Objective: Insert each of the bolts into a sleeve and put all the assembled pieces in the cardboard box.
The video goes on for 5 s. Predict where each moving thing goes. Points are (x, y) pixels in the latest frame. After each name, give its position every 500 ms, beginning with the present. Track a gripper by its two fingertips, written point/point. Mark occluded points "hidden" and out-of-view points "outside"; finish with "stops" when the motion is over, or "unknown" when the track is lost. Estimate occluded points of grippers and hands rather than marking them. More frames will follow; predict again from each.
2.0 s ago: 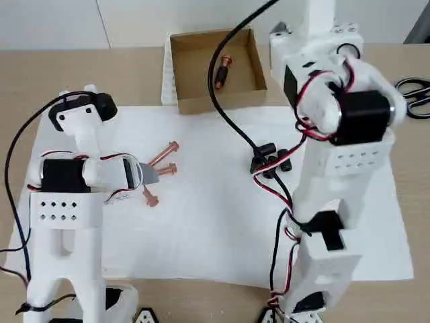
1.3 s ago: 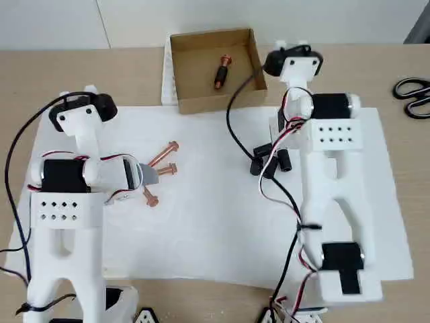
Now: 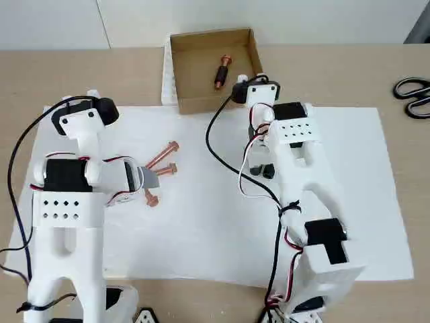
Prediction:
black sleeve: (257, 166) (257, 166) hidden hidden (253, 184) (253, 184) (252, 184) (252, 184) (262, 178) (273, 172) (273, 172)
left gripper: (159, 180)/(117, 182) (159, 180)/(117, 182) (159, 180)/(117, 182) (159, 180)/(117, 182) (159, 180)/(117, 182) (159, 180)/(117, 182) (159, 180)/(117, 182) (159, 180)/(117, 182) (159, 179)/(120, 176) (160, 177)/(124, 169) (162, 166)/(133, 157)
right gripper: (251, 160)/(274, 157) (251, 166)/(272, 163) (250, 172)/(270, 169) (246, 173)/(267, 170) (240, 169)/(263, 165) (239, 174)/(262, 170) (241, 179)/(261, 176) (244, 184)/(259, 181) (255, 178)/(270, 175) (265, 172)/(282, 168) (265, 172)/(282, 168)

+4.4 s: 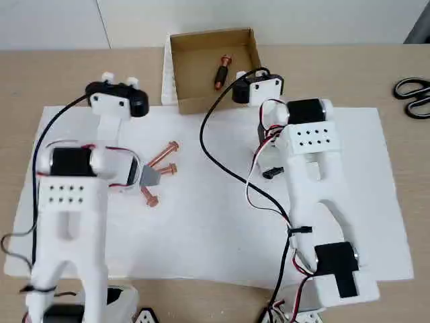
copper bolt: (161, 155) (159, 153) (156, 150) (154, 147) (154, 147) (154, 147) hidden hidden (126, 133) (122, 125) (144, 124)
copper bolt: hidden hidden hidden (127, 178) (126, 175) (126, 172) (125, 169) (124, 168) (124, 168) (124, 168) hidden
left gripper: (160, 179)/(122, 171) (162, 168)/(131, 159) (164, 157)/(141, 148) (165, 148)/(148, 139) (163, 149)/(150, 142) (160, 149)/(152, 144) (160, 145)/(152, 140) (152, 138)/(144, 134) (133, 129)/(124, 126) (129, 121)/(116, 119) (151, 118)/(138, 117)
right gripper: (265, 172)/(282, 168) (265, 172)/(282, 168) (265, 172)/(282, 168) (265, 172)/(282, 168) (265, 172)/(282, 168) (265, 172)/(282, 168) (265, 172)/(282, 168) (265, 172)/(282, 168) (265, 172)/(283, 168) (279, 170)/(297, 164) (279, 173)/(297, 167)

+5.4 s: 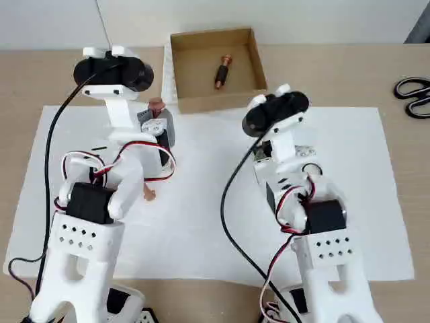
copper bolt: (155, 118) (163, 117) (196, 124) (213, 130) (215, 133) (215, 133) (216, 133) (215, 136) (214, 144) (214, 155) (214, 163)
left gripper: (163, 113)/(150, 112) (171, 112)/(158, 111) (203, 119)/(191, 118) (220, 125)/(208, 124) (222, 128)/(209, 127) (223, 128)/(210, 127) (224, 127)/(210, 126) (222, 131)/(209, 130) (222, 139)/(208, 139) (221, 151)/(207, 150) (221, 160)/(207, 159)
right gripper: (263, 167)/(279, 161) (237, 159)/(252, 154) (225, 169)/(239, 164) (220, 173)/(234, 168) (220, 173)/(234, 168) (218, 175)/(232, 169) (214, 177)/(228, 171) stops

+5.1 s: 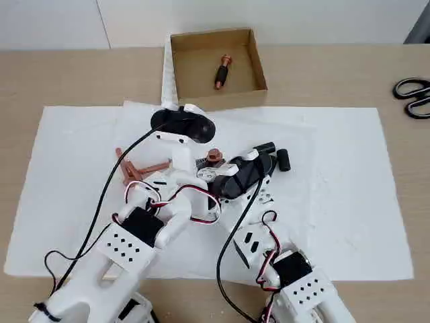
copper bolt: (214, 165) (217, 168) (226, 170) (235, 167) (267, 153) hidden hidden hidden hidden (247, 72) (247, 72)
left gripper: (221, 161)/(208, 161) (223, 163)/(210, 160) (233, 168)/(199, 162) (213, 155)/(167, 151) (170, 158)/(124, 159) (168, 161)/(124, 163) (167, 165)/(123, 166) (166, 168)/(123, 168) (166, 168)/(123, 168) (166, 170)/(123, 170) (165, 176)/(122, 177)
right gripper: (212, 178)/(226, 172) (214, 177)/(228, 171) (220, 173)/(234, 168) (228, 170)/(243, 165) (259, 152)/(273, 148) (252, 122)/(266, 118) (245, 92)/(259, 88) (240, 65)/(255, 62) (244, 52)/(263, 48) (250, 49)/(274, 44) (270, 83)/(294, 80)

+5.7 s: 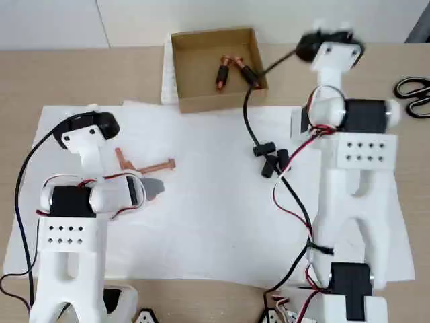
black sleeve: (284, 160) (284, 160) (283, 160) (282, 160) (282, 160) (282, 160) (283, 161) (286, 157) (288, 150) (291, 144) (291, 144)
black sleeve: (269, 167) (269, 167) (268, 166) (266, 166) (263, 167) stops
left gripper: (163, 185)/(121, 187) (164, 185)/(121, 187) (164, 185)/(121, 187) (164, 185)/(121, 187) (164, 185)/(121, 187) (164, 185)/(121, 187) (164, 185)/(121, 187) (162, 182)/(124, 180) (159, 178)/(129, 167) (157, 173)/(134, 155) (168, 181)/(146, 160)
right gripper: (298, 131)/(322, 132) (283, 149)/(306, 149) (271, 154)/(295, 154) (264, 153)/(290, 152) (264, 154)/(291, 154) (264, 156)/(289, 156) (272, 158)/(290, 158) (278, 155)/(293, 155) (281, 148)/(296, 148) (284, 141)/(299, 141) (284, 141)/(299, 141)

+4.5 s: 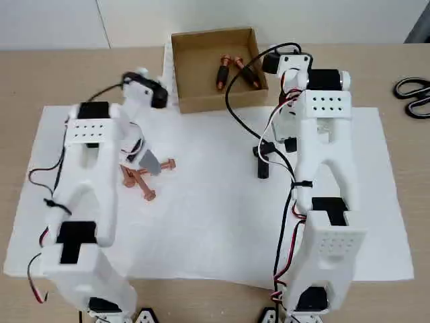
copper bolt: (156, 168) (156, 168) (155, 168) (155, 170) (158, 157) (162, 139) (166, 126) (170, 129) (175, 133) (144, 137) (143, 139)
copper bolt: (140, 181) (140, 181) (139, 177) hidden hidden hidden (130, 178) hidden hidden hidden hidden
copper bolt: (124, 168) hidden hidden hidden hidden hidden (124, 158) hidden hidden hidden hidden
left gripper: (157, 173)/(134, 155) (168, 181)/(146, 160) (168, 177)/(149, 163) (159, 171)/(152, 164) (161, 157)/(154, 151) (164, 140)/(157, 134) (169, 127)/(160, 121) (175, 129)/(165, 123) (182, 131)/(171, 125) (150, 134)/(138, 133) (150, 136)/(137, 135)
right gripper: (284, 141)/(299, 141) (284, 141)/(299, 141) (284, 141)/(299, 141) (284, 141)/(299, 141) (284, 141)/(299, 141) (284, 141)/(299, 141) (283, 142)/(299, 142) (282, 147)/(299, 145) (281, 152)/(299, 149) (286, 164)/(304, 161) (259, 166)/(276, 160)

